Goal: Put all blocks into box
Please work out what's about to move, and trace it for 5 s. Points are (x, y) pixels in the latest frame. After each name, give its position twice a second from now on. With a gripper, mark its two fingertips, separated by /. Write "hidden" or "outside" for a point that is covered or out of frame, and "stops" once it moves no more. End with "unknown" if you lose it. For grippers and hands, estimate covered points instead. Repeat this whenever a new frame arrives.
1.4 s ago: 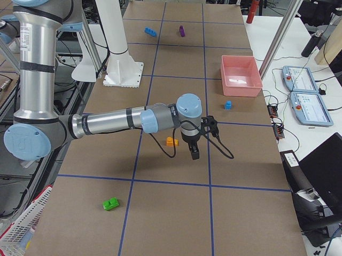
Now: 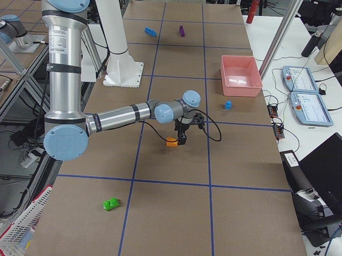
orange block: (172, 142) (172, 142) (172, 142) (172, 141) (174, 138) (186, 121) (198, 105) (205, 93) (211, 80) (213, 74) (213, 72)
robot's left gripper: outside/(190, 1) outside/(190, 1) outside/(190, 1) outside/(190, 1) outside/(190, 3) (191, 6)/(187, 11) (189, 14)/(183, 18) (190, 23)/(182, 27) (189, 25)/(180, 28) (186, 28)/(177, 30) (184, 30)/(176, 32)
robot's right gripper: (177, 130)/(180, 144) (172, 133)/(175, 146) (169, 135)/(172, 148) (169, 138)/(170, 145) (171, 134)/(172, 139) (184, 120)/(185, 125) (196, 99)/(198, 104) (202, 88)/(203, 93) (207, 80)/(207, 85) (209, 72)/(209, 77) (209, 71)/(210, 76)

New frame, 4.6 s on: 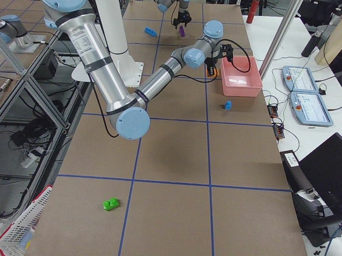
orange block: (213, 72) (213, 72) (215, 70) (218, 68) (231, 66) (239, 67) (236, 73) (233, 79) (231, 83) hidden hidden
purple block: (182, 31) (182, 31) (182, 30) (183, 29) (184, 26) (186, 25) (192, 25) (198, 25) (209, 29) (225, 38) (242, 46)
robot's left gripper: (185, 29)/(177, 31) (184, 30)/(176, 32) (183, 31)/(177, 33) (182, 30)/(179, 32) (183, 28)/(180, 29) (184, 26)/(181, 28) (186, 27)/(184, 29) (192, 28)/(191, 30) (205, 33)/(205, 34) (221, 43)/(223, 44) (237, 53)/(239, 54)
robot's right gripper: (209, 71)/(209, 76) (209, 71)/(210, 76) (209, 71)/(210, 76) (213, 68)/(214, 73) (229, 63)/(230, 67) (236, 66)/(237, 70) (235, 72)/(237, 77) (242, 66)/(245, 76) (245, 69)/(251, 80) (243, 79)/(250, 89) (238, 84)/(245, 95)

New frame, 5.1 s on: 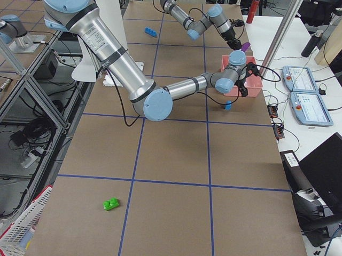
purple block: (245, 47) (243, 66) (241, 79) (241, 79) (241, 79) (241, 79) (241, 79) hidden hidden (241, 79) (241, 79)
small blue block: (228, 105) (228, 105) (228, 105) (228, 105) (228, 105) (228, 105) (228, 104) (232, 100) (237, 93) (243, 80) (241, 77)
robot's left gripper: (238, 54)/(240, 55) (238, 58)/(241, 59) (234, 58)/(240, 60) (234, 58)/(241, 60) (234, 57)/(241, 59) (234, 56)/(240, 58) (233, 55)/(240, 57) (219, 41)/(224, 43) (198, 28)/(200, 32) (186, 25)/(185, 30) (176, 24)/(173, 30)
robot's right gripper: (237, 85)/(244, 95) (230, 89)/(237, 99) (227, 93)/(234, 102) (227, 99)/(234, 108) (227, 100)/(234, 109) (226, 100)/(233, 109) (227, 103)/(231, 108) (231, 101)/(233, 105) (237, 94)/(240, 97) (244, 80)/(246, 84) (244, 74)/(246, 78)

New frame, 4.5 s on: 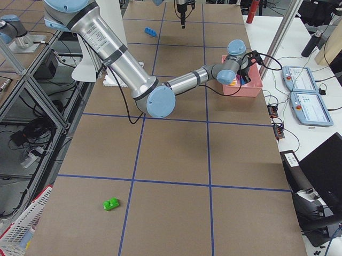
small blue block: (243, 81) (241, 77) (240, 74) hidden hidden hidden hidden hidden hidden hidden hidden
long blue block: (151, 32) (151, 32) (151, 32) (151, 32) (151, 32) (151, 32) (151, 32) (151, 32) (151, 29) (153, 23) (159, 20)
robot's left gripper: (186, 25)/(186, 30) (176, 24)/(173, 30) (168, 24)/(164, 29) (162, 25)/(158, 29) (156, 27)/(151, 31) (154, 29)/(148, 33) (153, 30)/(148, 34) (152, 32)/(148, 35) (150, 31)/(148, 32) (152, 25)/(150, 26) (160, 23)/(158, 23)
robot's right gripper: (244, 80)/(246, 84) (244, 74)/(246, 78) (242, 70)/(244, 73) (242, 67)/(244, 71) (244, 60)/(248, 68) (243, 52)/(247, 61) (241, 48)/(245, 58) (240, 49)/(244, 60) (244, 53)/(248, 65) (238, 73)/(243, 86) (217, 115)/(223, 128)

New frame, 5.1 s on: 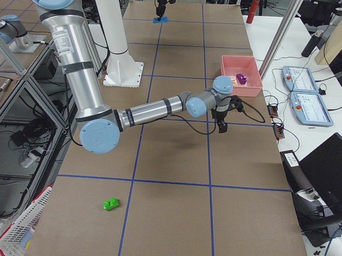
long blue block: (160, 20) (165, 19) (173, 22) (182, 25) (192, 30) (207, 40) (222, 49) (232, 56) (235, 59) (238, 62) (234, 69)
green block: (111, 204) (111, 204) (111, 204) (111, 204) (111, 204) (111, 204) (111, 204) (113, 201) (120, 195) (127, 188) (153, 178)
robot's left gripper: (161, 22)/(159, 23) (165, 21)/(164, 22) (168, 21)/(167, 22) (178, 27)/(177, 28) (195, 35)/(195, 35) (211, 41)/(212, 42) (226, 52)/(227, 52) (230, 60)/(231, 60) (233, 64)/(235, 64) (235, 65)/(238, 65) (234, 61)/(242, 60)
robot's right gripper: (213, 120)/(219, 134) (181, 154)/(188, 168) (142, 172)/(148, 188) (123, 185)/(129, 202) (116, 193)/(121, 210) (115, 193)/(120, 210) (115, 192)/(118, 207) (115, 197)/(116, 203) (120, 189)/(121, 196) (132, 181)/(134, 188) (151, 173)/(153, 179)

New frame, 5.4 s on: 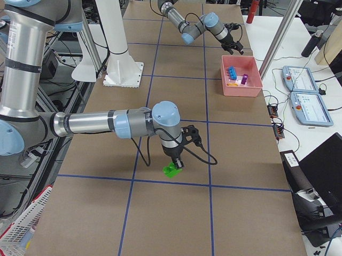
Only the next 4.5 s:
green block: (172, 170) (197, 150) (220, 126) (236, 95) (241, 80) (237, 79) (233, 79) stops
robot's left gripper: (233, 56)/(242, 56) (231, 43)/(240, 44) (225, 27)/(231, 33) (216, 21)/(220, 28) (212, 19)/(214, 26) (208, 18)/(209, 25) (205, 18)/(207, 25) (202, 15)/(201, 22) (199, 2)/(196, 10) outside/(193, 3)
robot's right gripper: (172, 164)/(175, 170) (203, 143)/(207, 149) (227, 112)/(231, 117) (240, 86)/(243, 89) (248, 68)/(251, 71) (247, 59)/(248, 62) (244, 56)/(246, 61) (244, 50)/(247, 60) (241, 46)/(243, 56) (237, 57)/(241, 66)

